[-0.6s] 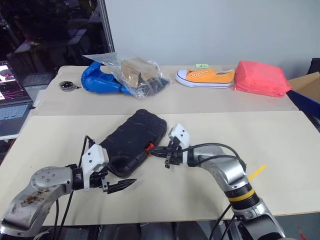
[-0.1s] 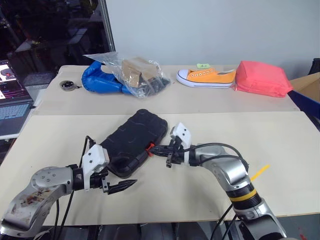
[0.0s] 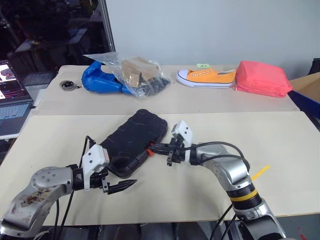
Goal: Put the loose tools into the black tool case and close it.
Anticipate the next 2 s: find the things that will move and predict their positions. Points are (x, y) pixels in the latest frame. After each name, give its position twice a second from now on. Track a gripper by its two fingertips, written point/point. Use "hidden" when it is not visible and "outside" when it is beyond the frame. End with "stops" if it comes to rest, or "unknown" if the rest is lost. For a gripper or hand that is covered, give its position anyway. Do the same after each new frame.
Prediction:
right gripper: (147, 148)/(147, 146) (146, 148)/(146, 147) (145, 149)/(146, 148) (153, 149)/(153, 148) (161, 154)/(162, 152)

